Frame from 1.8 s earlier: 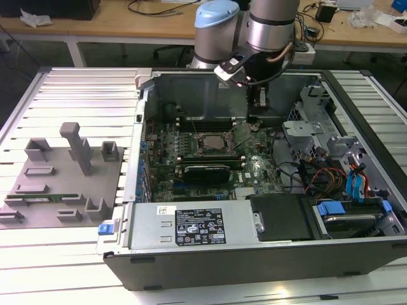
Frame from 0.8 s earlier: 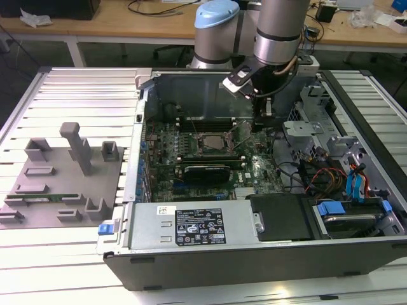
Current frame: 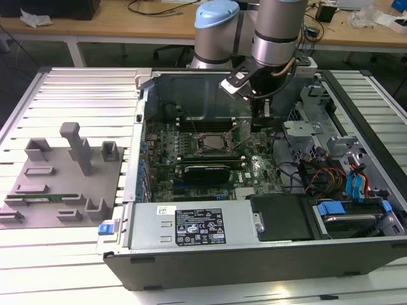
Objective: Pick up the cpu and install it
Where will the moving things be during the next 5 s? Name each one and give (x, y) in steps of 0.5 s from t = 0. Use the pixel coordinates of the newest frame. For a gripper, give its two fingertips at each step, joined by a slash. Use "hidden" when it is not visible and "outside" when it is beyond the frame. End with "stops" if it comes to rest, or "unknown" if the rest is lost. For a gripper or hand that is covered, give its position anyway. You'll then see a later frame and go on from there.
metal CPU socket retention frame: (240, 132) (238, 132) (236, 132) (234, 133) (231, 133) (221, 139) (214, 143) stops
gripper: (255, 132)/(255, 131) (254, 132)/(254, 131) (252, 131)/(252, 131) (248, 131)/(248, 131) (242, 131)/(241, 131) (236, 131)/(236, 131) (236, 131)/(236, 131) (233, 131)/(233, 131) (229, 131)/(229, 131) (223, 134)/(223, 134) (217, 136)/(217, 136)

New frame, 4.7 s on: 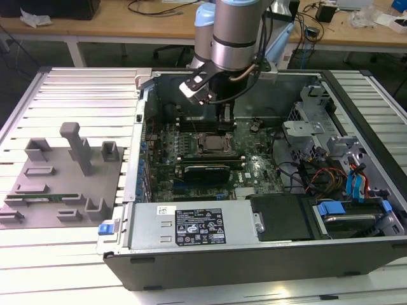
gripper: (221, 135)/(221, 135) (214, 137)/(214, 137) stops

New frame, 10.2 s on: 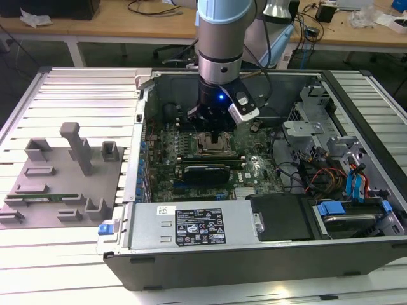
gripper: (213, 142)/(213, 142) (208, 143)/(208, 143) (203, 144)/(203, 144) (202, 145)/(202, 145) (202, 146)/(202, 146) (202, 146)/(202, 146) (202, 147)/(202, 147) (202, 147)/(202, 147) (202, 146)/(202, 146) (202, 144)/(202, 144) (202, 140)/(202, 140)

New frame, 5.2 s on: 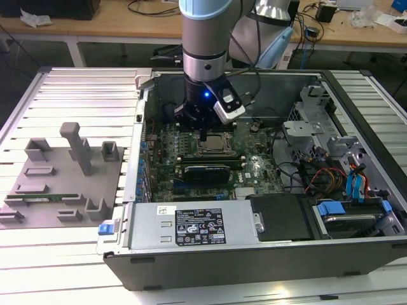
gripper: (203, 140)/(203, 140) (211, 140)/(211, 140) (219, 139)/(218, 140) (219, 138)/(219, 138) (216, 138)/(216, 138) (216, 138)/(216, 138) (216, 138)/(216, 138) (216, 138)/(216, 138) (210, 138)/(210, 138) (204, 138)/(203, 138) (202, 138)/(202, 138)

